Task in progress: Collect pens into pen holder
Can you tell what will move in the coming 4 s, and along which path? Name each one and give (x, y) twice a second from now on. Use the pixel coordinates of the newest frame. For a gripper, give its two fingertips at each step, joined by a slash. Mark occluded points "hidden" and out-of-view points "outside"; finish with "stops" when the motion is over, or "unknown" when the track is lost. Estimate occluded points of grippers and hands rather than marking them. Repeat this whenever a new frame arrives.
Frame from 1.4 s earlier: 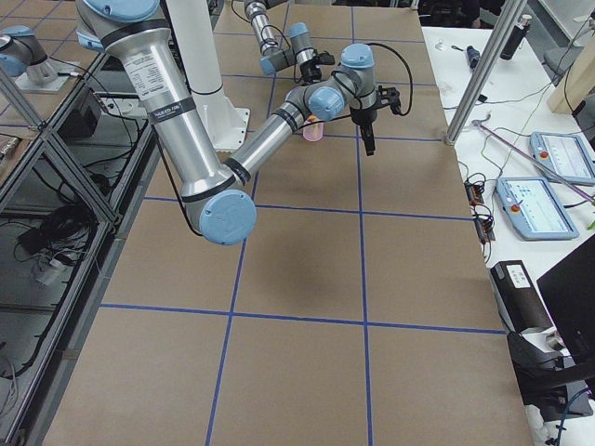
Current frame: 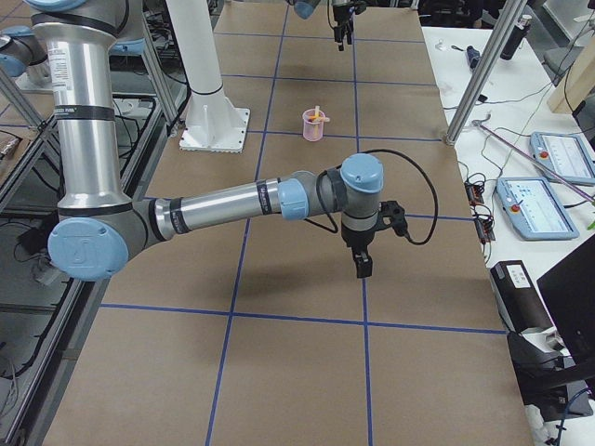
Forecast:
robot's left gripper: (349, 48)/(341, 54) (350, 8)/(345, 15) outside/(341, 4) outside/(330, 6) stops
robot's right gripper: (353, 245)/(363, 273) (332, 287)/(343, 318) (325, 305)/(333, 340) (331, 306)/(333, 341) stops

